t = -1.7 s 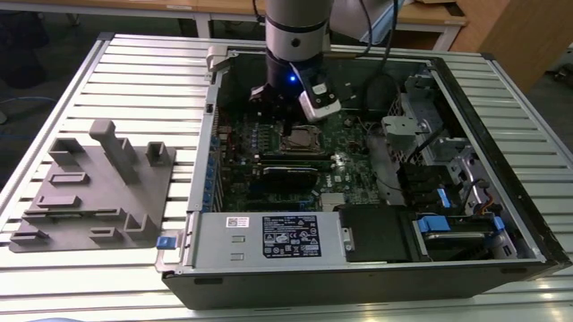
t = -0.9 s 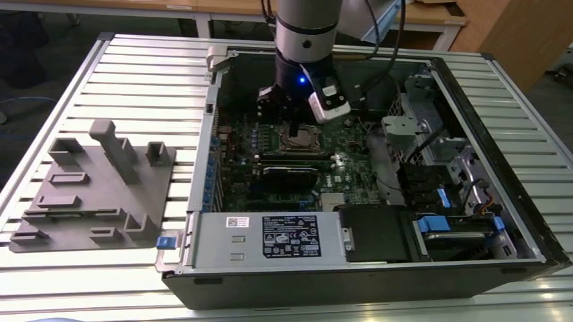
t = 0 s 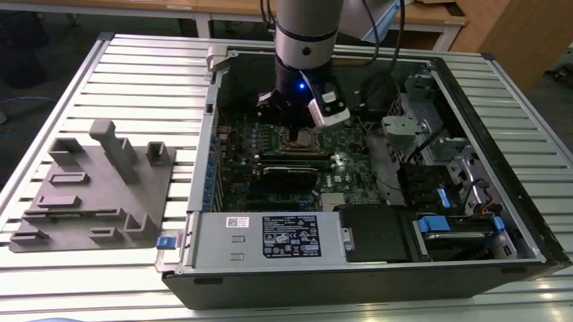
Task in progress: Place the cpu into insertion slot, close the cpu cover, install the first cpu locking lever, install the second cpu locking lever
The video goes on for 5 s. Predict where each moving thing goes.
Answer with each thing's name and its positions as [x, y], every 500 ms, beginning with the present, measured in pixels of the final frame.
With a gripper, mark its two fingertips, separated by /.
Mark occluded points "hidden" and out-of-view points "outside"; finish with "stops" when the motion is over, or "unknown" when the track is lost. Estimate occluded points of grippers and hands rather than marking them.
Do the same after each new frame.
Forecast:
gripper: [295, 145]/[295, 145] [290, 147]/[290, 147] [290, 148]/[289, 148] [289, 150]/[289, 150] [289, 153]/[289, 153] [289, 156]/[289, 156] [288, 157]/[288, 157] [285, 157]/[285, 157] stops

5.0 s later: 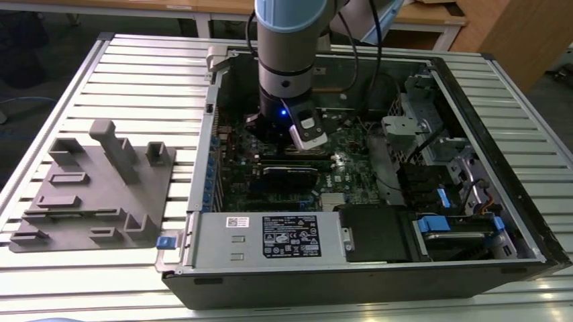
gripper: [283, 159]/[283, 159] [283, 159]/[282, 159] [283, 158]/[282, 158] [282, 158]/[281, 158] [279, 158]/[279, 158] [279, 158]/[278, 157] [279, 156]/[279, 156] [279, 154]/[279, 154] [279, 151]/[279, 151] [279, 147]/[279, 147] [280, 144]/[279, 144]

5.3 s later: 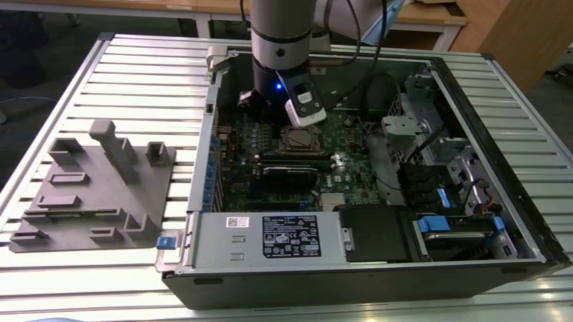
gripper: [280, 141]/[280, 141] [281, 140]/[280, 140] [283, 140]/[283, 140] [288, 139]/[288, 139] [292, 139]/[292, 139] [295, 139]/[294, 139] [295, 140]/[295, 140] [295, 142]/[294, 142] [294, 144]/[294, 144] stops

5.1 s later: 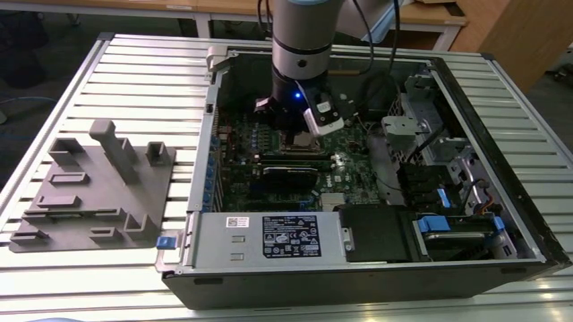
gripper: [292, 148]/[291, 148] [288, 150]/[287, 150] [286, 153]/[286, 153] [285, 155]/[284, 155] stops

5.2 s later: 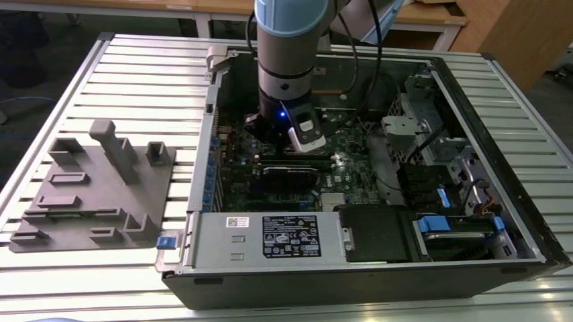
gripper: [283, 158]/[282, 158] [283, 158]/[282, 158] [282, 156]/[282, 156] [282, 155]/[282, 155] [282, 155]/[281, 155] [281, 156]/[280, 156] [280, 156]/[280, 156] [280, 157]/[279, 157] [280, 157]/[279, 157] [280, 152]/[280, 152] [280, 145]/[280, 145]

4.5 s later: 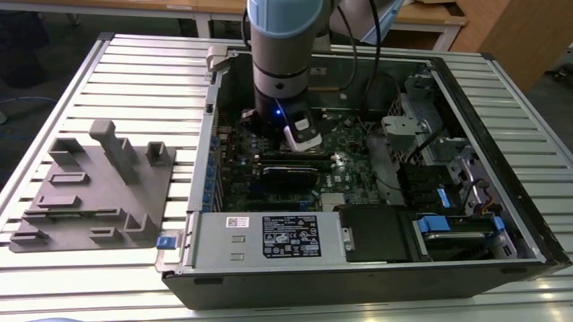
gripper: [280, 152]/[280, 152] [280, 145]/[280, 145] [281, 142]/[281, 142] [281, 144]/[281, 144] [281, 145]/[281, 145] [284, 145]/[284, 145] [291, 144]/[291, 144] [294, 142]/[294, 142] [296, 138]/[296, 138] [300, 136]/[300, 136] [302, 135]/[301, 135]

